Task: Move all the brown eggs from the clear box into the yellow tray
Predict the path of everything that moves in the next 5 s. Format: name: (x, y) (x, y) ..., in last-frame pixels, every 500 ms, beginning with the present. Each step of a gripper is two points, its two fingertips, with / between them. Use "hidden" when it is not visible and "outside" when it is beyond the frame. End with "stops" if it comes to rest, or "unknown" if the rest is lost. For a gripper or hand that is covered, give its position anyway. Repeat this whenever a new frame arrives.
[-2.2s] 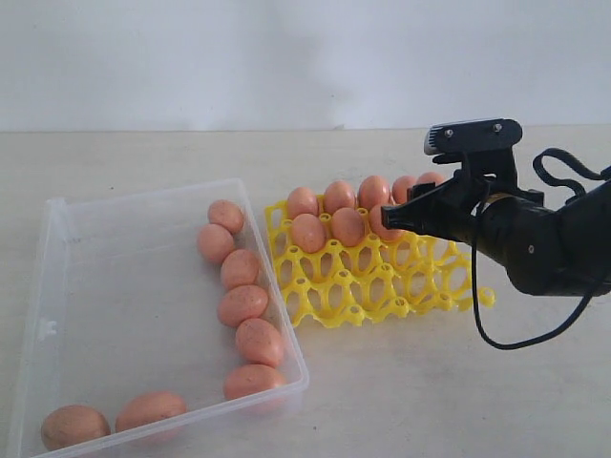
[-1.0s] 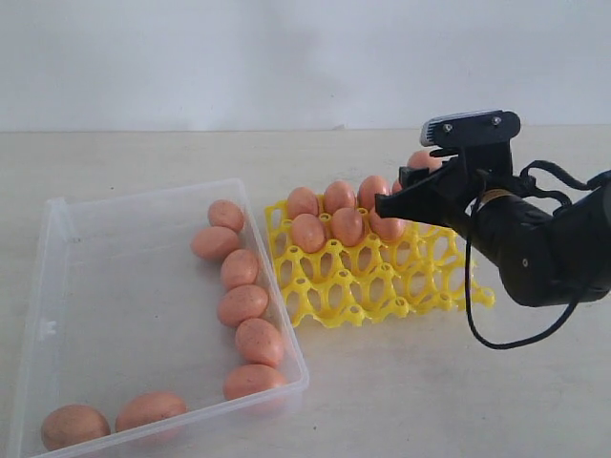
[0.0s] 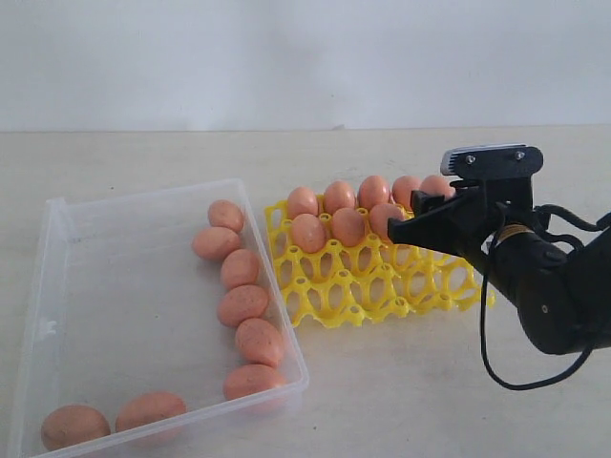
brown egg: (437, 193) (427, 184) (427, 192) hidden hidden hidden (425, 218) stops
robot's right gripper: (412, 199)/(452, 195) (401, 192)/(441, 187) (402, 198)/(441, 194) (400, 198)/(445, 193) (420, 154)/(471, 151) (372, 148)/(424, 136) (199, 234)/(250, 202) (178, 289)/(226, 254) (219, 303)/(262, 262) (205, 323)/(235, 270) (218, 357)/(249, 301)

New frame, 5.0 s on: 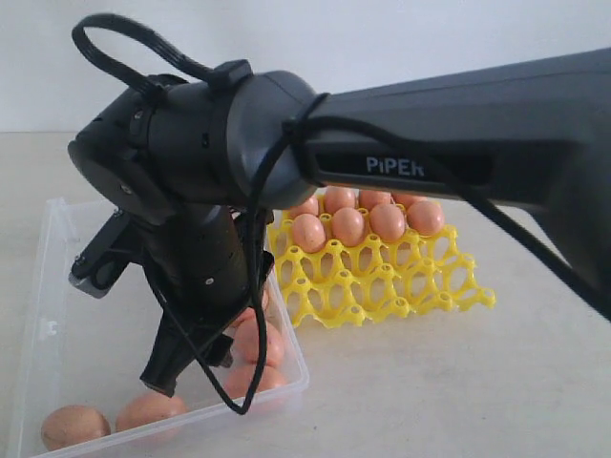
brown egg: (260, 343) (260, 343) (260, 343) (260, 343) (260, 343) (261, 344) hidden hidden hidden (325, 210) (319, 219)
robot's right gripper: (218, 357)/(249, 301) (223, 376)/(253, 320) (226, 346)/(257, 295) (218, 344)/(253, 295) (228, 365)/(263, 316) (231, 371)/(265, 324) (201, 348)/(236, 313) (229, 236)/(269, 210) (299, 217)/(337, 197) (305, 230)/(343, 214) (299, 236)/(337, 221)

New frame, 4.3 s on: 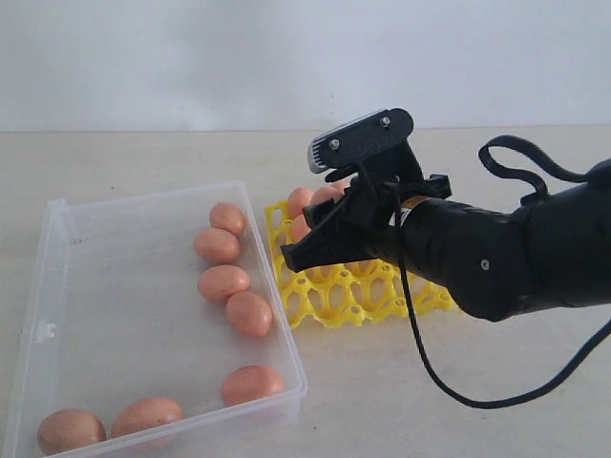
brown egg: (327, 206) (321, 216) (315, 225) (309, 235) (309, 241) (309, 245) (311, 246) hidden (316, 259) stops
robot's right gripper: (305, 215)/(344, 196) (301, 237)/(339, 222) (299, 242)/(336, 226) (294, 244)/(331, 229) (288, 242)/(325, 227) (289, 252)/(325, 236) (291, 253)/(327, 237) (288, 253)/(334, 236) (234, 223)/(285, 193) (177, 300)/(213, 247) (206, 333)/(237, 280)

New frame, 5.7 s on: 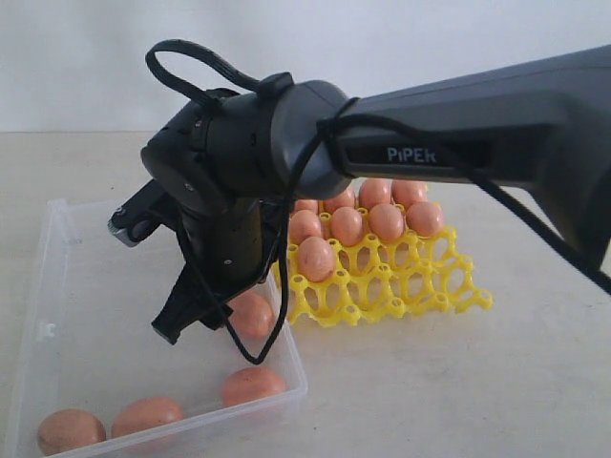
brown egg: (249, 314) (249, 314) (248, 322) (243, 323) hidden hidden hidden (368, 222) (359, 230) (356, 235) (355, 238)
robot's right gripper: (217, 319)/(256, 274) (217, 328)/(259, 285) (220, 343)/(261, 300) (227, 345)/(258, 310) (175, 268)/(217, 240) (275, 216)/(314, 193) (353, 210)/(393, 192) (360, 229)/(401, 212) (340, 247)/(376, 227) stops

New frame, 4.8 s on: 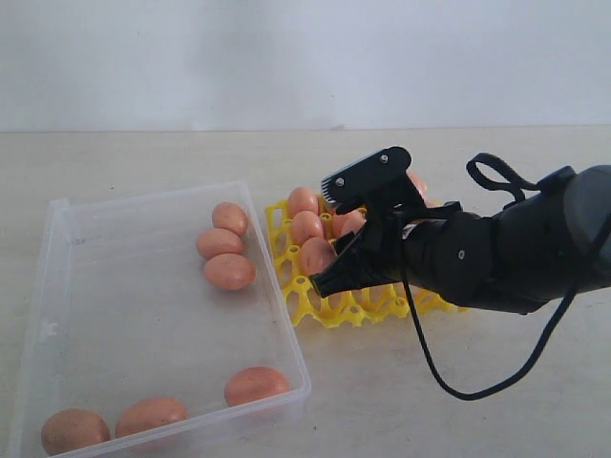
brown egg: (318, 260) (318, 260) (318, 260) (318, 260) (317, 260) (315, 260) (311, 260) (307, 260) stops
brown egg: (355, 239) (355, 238) (355, 238) (354, 238) (352, 239) (350, 237) (348, 235) (346, 244) hidden (346, 252) (346, 252)
brown egg: (229, 272) (229, 272) (229, 272) (229, 272) (229, 272) (229, 272) (228, 272) (225, 274) (220, 277) (215, 284) (213, 291)
clear plastic box: (157, 322) (157, 322) (157, 322) (157, 322) (157, 322) (156, 322) (155, 322) (151, 322) (145, 323) stops
robot's right gripper: (338, 252)/(374, 232) (338, 249)/(375, 231) (338, 249)/(375, 231) (338, 249)/(375, 232) (337, 249)/(374, 232) (323, 243)/(362, 225) (323, 244)/(363, 228) (328, 256)/(367, 240) (319, 256)/(374, 235) (302, 213)/(361, 192) (228, 192)/(281, 171)

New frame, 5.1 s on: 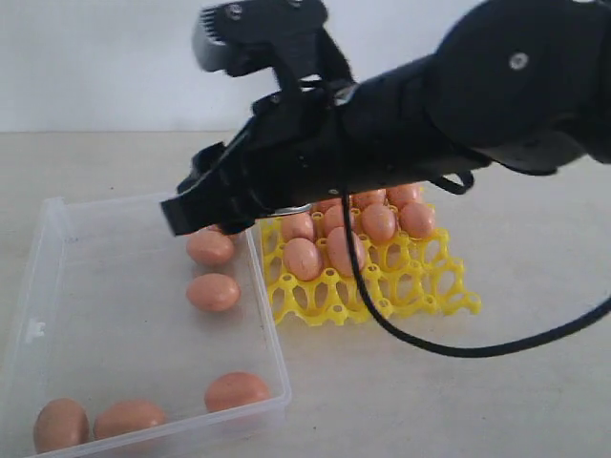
brown egg: (213, 292) (212, 304) (212, 311) (212, 313) (216, 312) (224, 308) (241, 249) (297, 227) (352, 206) hidden hidden
robot's right gripper: (184, 199)/(240, 171) (145, 315)/(173, 256) (173, 320)/(182, 264) (182, 337)/(187, 283) (199, 340)/(204, 288) (203, 346)/(211, 301) (206, 241)/(237, 207) (313, 186)/(352, 171) (352, 203)/(390, 188) (349, 218)/(385, 206) (350, 223)/(387, 210)

